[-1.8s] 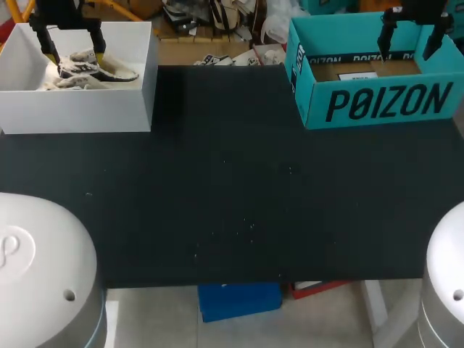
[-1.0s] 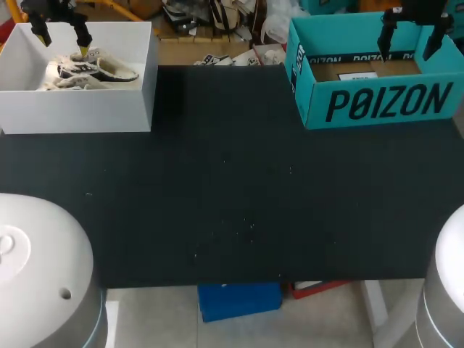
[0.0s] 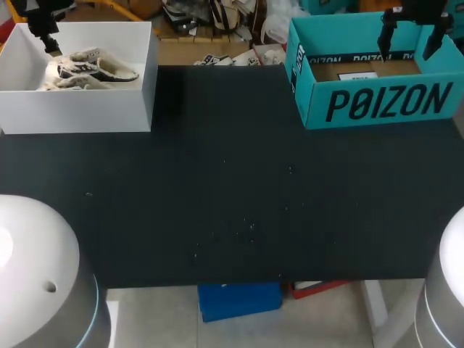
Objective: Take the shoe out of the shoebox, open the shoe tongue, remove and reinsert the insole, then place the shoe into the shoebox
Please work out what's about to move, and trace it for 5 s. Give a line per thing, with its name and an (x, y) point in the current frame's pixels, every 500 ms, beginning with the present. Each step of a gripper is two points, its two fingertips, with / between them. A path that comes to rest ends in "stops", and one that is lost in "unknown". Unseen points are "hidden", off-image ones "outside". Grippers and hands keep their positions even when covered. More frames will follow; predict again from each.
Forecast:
black and white canvas sneaker: (83, 96) (83, 96) (83, 96) (83, 96) (83, 96) (83, 79) (90, 53) (116, 45) (166, 87) (193, 127) (210, 158)
robot's left gripper: (54, 30)/(58, 51) (68, 52)/(61, 67) (79, 65)/(74, 75) (86, 74)/(83, 82) (91, 85)/(90, 90) (92, 79)/(92, 79) (88, 33)/(87, 33) (118, 15)/(118, 15) (172, 62)/(172, 62) (204, 107)/(204, 108) (221, 144)/(221, 144)

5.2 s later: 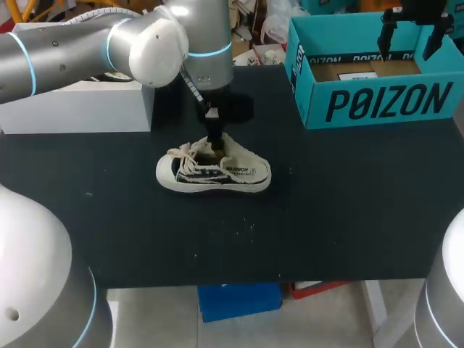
black and white canvas sneaker: (214, 168) (216, 178) stops
robot's left gripper: (224, 152)/(224, 152) (229, 152)/(228, 159) (224, 114)/(209, 137) (206, 117)/(187, 147) (162, 122)/(146, 152) (148, 134)/(133, 166) stops
robot's right gripper: (384, 56)/(421, 55) (384, 56)/(421, 55) (384, 56)/(421, 55) (384, 56)/(421, 55) (384, 56)/(421, 55) (384, 56)/(421, 55) (373, 73)/(409, 67) (360, 103)/(387, 83) (350, 122)/(362, 93) (348, 129)/(342, 97) (323, 144)/(316, 111)

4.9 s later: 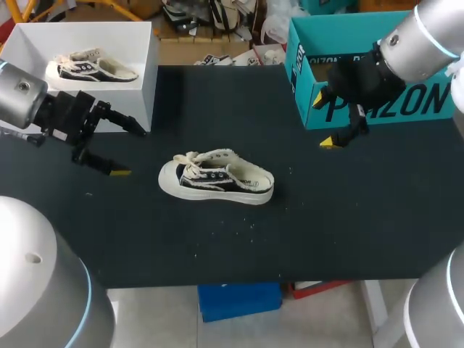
robot's left gripper: (147, 135)/(134, 168) (147, 135)/(134, 168) (147, 135)/(134, 168) (147, 135)/(134, 168) (147, 135)/(134, 168) (147, 135)/(134, 168) (147, 135)/(134, 168) (147, 135)/(134, 168) (147, 135)/(134, 168) (172, 128)/(168, 159) (175, 128)/(179, 157)
robot's right gripper: (322, 143)/(315, 110) (311, 151)/(309, 118) (290, 173)/(292, 142) (277, 184)/(280, 154) (268, 194)/(273, 165) (261, 198)/(266, 170) (257, 201)/(262, 173) (255, 201)/(262, 174) (253, 197)/(259, 175) stops

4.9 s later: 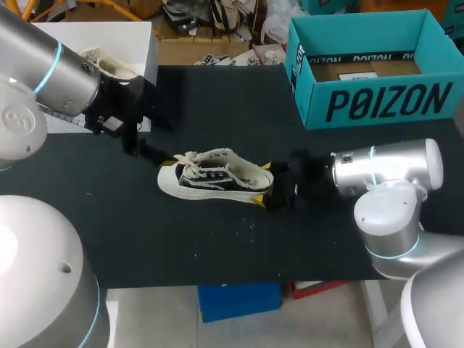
robot's left gripper: (176, 127)/(178, 158) (184, 134)/(199, 154) (198, 132)/(227, 140) (200, 137)/(238, 135) (204, 146)/(242, 149) (206, 148)/(244, 153) (203, 153)/(238, 163) (204, 156)/(236, 170) (210, 163)/(221, 169) (224, 156)/(224, 156) (214, 147)/(215, 147)

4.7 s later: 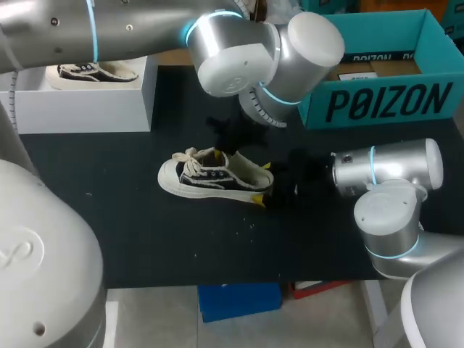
robot's left gripper: (221, 150)/(222, 151) (206, 145)/(207, 145) (183, 149)/(184, 149) (160, 154)/(177, 156) (137, 156)/(173, 159) (128, 164)/(163, 166) (149, 146)/(183, 151) (198, 137)/(204, 139) (209, 135)/(209, 135) (212, 145)/(212, 145) (208, 144)/(208, 144)

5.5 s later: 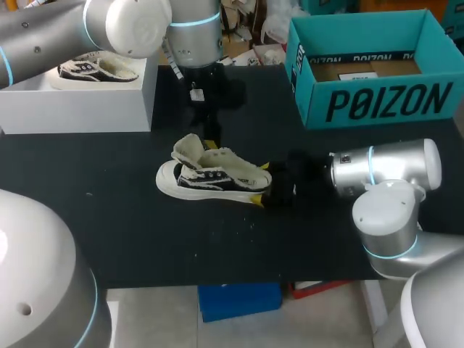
robot's left gripper: (218, 145)/(218, 145) (219, 157)/(219, 157) (220, 156)/(220, 156) (220, 160)/(220, 160) (221, 172)/(221, 172) (224, 184)/(224, 184) (226, 189)/(226, 189) (228, 183)/(225, 189) (225, 183)/(224, 191) (222, 175)/(222, 184) (222, 175)/(221, 184)

